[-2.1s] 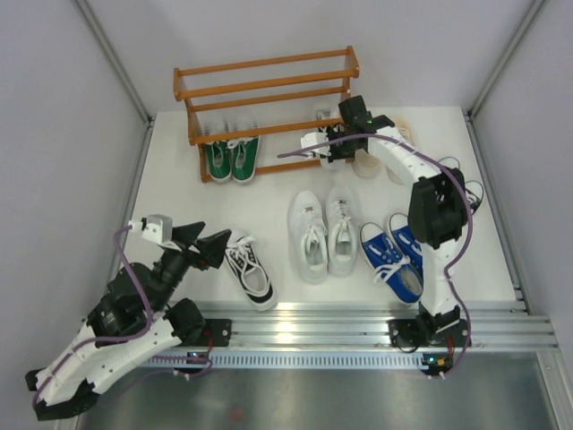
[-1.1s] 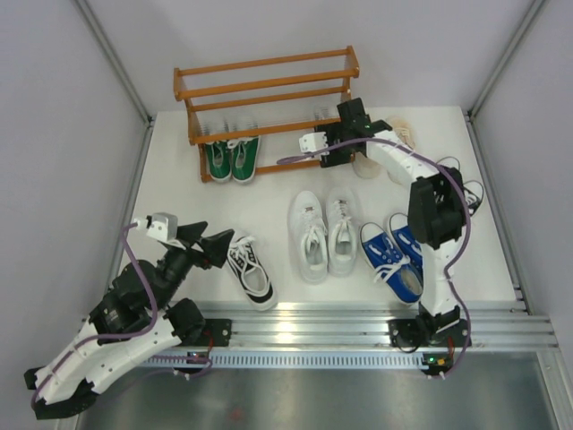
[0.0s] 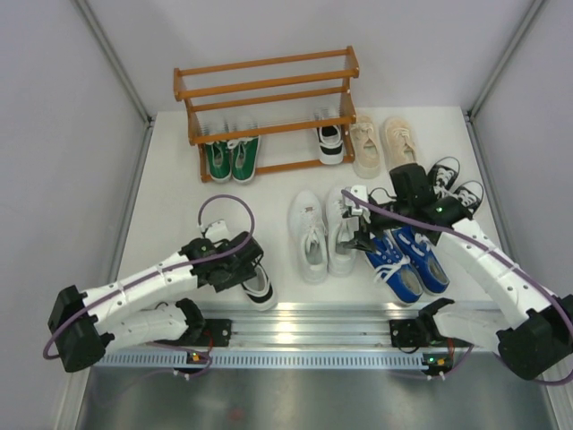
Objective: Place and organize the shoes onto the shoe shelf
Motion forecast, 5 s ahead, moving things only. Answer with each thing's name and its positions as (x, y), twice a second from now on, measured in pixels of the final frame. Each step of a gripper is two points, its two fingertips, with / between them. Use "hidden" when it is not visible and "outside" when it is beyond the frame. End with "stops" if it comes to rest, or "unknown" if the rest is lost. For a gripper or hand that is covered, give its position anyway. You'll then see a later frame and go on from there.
black and white sneaker: (250, 270) (256, 263) (276, 237) (278, 226) (278, 215) (280, 210) (283, 187) (267, 182) (276, 180) (288, 168) (288, 153)
robot's left gripper: (229, 282)/(248, 273) (245, 267)/(245, 267) (263, 243)/(263, 243) (270, 235)/(270, 235) (268, 229)/(268, 229) (246, 229)/(264, 224) (199, 226)/(222, 229) (187, 228)/(211, 232) stops
robot's right gripper: (343, 245)/(343, 218) (346, 257)/(340, 228) (313, 271)/(296, 247) (295, 273)/(281, 250) (288, 264)/(284, 258) (294, 258)/(291, 253) (295, 231)/(292, 228) (275, 223)/(273, 221) (282, 218)/(281, 216) (283, 201)/(282, 200) (282, 188)/(281, 186)

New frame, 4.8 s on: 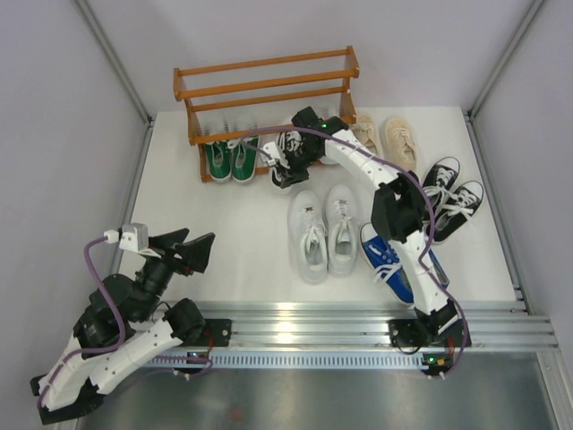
black and white sneaker: (287, 153) (288, 152) (289, 150) (290, 149) (292, 148) (294, 147) (298, 145) (301, 143) stops
robot's right gripper: (281, 188)/(280, 187) (284, 183)/(282, 178) (286, 183)/(283, 168) (292, 179)/(291, 167) (299, 172)/(298, 163) (306, 164)/(305, 160) (310, 158)/(310, 156) (312, 154)/(312, 153) (311, 144)/(310, 142) (314, 151)/(314, 149) (316, 161)/(314, 143)

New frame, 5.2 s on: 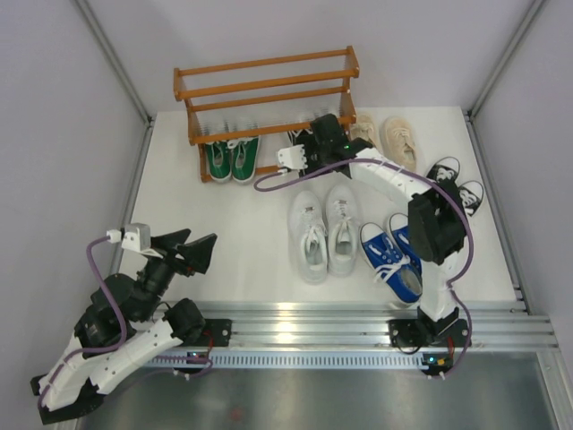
robot's right gripper: (315, 165)/(311, 144) (310, 172)/(303, 148) (306, 174)/(300, 148) (308, 168)/(305, 155) (307, 165)/(306, 160) (307, 153)/(307, 150) (307, 151)/(307, 148) (307, 150)/(308, 148) (309, 150)/(309, 146) (309, 156)/(314, 131) (318, 178)/(327, 145)

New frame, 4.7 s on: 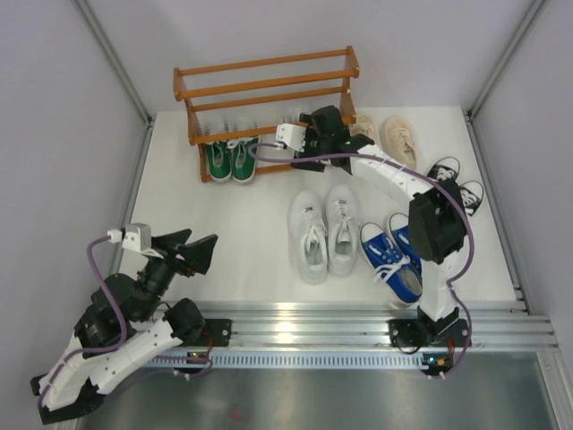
white sneaker: (308, 236) (308, 236) (308, 236) (308, 236) (307, 231) (307, 232) (310, 235) (315, 232) (327, 226) (339, 217) (345, 210)
robot's left gripper: (189, 230)/(214, 235) (231, 232)/(260, 239) (284, 254)/(307, 256) (294, 248)/(308, 249) (284, 247)/(284, 247) (285, 245)/(285, 245) (286, 246)/(287, 247) (291, 241)/(292, 242) (296, 237)/(298, 238) (288, 221)/(308, 241) (300, 235)/(318, 259)
robot's right gripper: (309, 161)/(314, 131) (340, 177)/(357, 148) (369, 211)/(388, 187) (368, 213)/(386, 188) (360, 220)/(374, 196) (329, 197)/(343, 191) (324, 190)/(341, 192) (328, 187)/(344, 191) (332, 187)/(338, 191) (368, 173)/(371, 180) (370, 170)/(372, 177)

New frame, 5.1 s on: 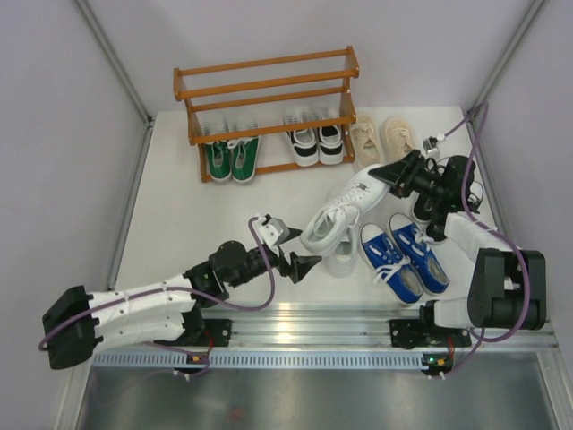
white sneaker: (345, 210) (346, 210) (347, 210) (345, 211) (345, 212) (345, 212) (345, 213) (343, 215) (339, 218) (326, 223) (313, 226)
robot's left gripper: (303, 232)/(321, 257) (306, 226)/(326, 247) (319, 232)/(322, 235) (309, 228)/(324, 242) (305, 235)/(324, 255) (310, 235)/(326, 250) (313, 231)/(327, 243) (315, 231)/(321, 236) (304, 232)/(312, 237) (292, 227)/(300, 233) (282, 233)/(291, 238)
robot's right gripper: (370, 171)/(373, 177) (370, 171)/(372, 178) (371, 170)/(374, 176) (370, 172)/(372, 179) (369, 173)/(372, 179) (370, 172)/(372, 178) (369, 172)/(372, 179) (369, 172)/(373, 180) (365, 174)/(370, 186) stops

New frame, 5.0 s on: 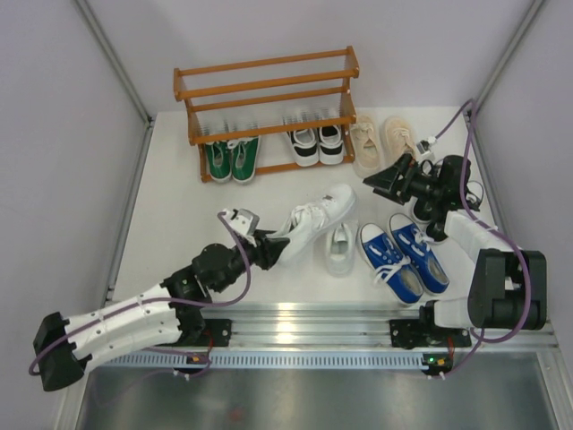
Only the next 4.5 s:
white sneaker: (312, 226) (284, 228) (289, 235) (292, 237) (293, 237) (295, 237) (285, 220) (271, 197) (253, 168) (234, 145)
robot's left gripper: (278, 232)/(287, 237) (258, 230)/(268, 233) (263, 249)/(278, 255) (262, 245)/(278, 250) (270, 237)/(279, 241) (277, 236)/(282, 240) (279, 236)/(279, 236) (257, 215)/(257, 215) (234, 161)/(234, 161) (218, 148)/(218, 148)

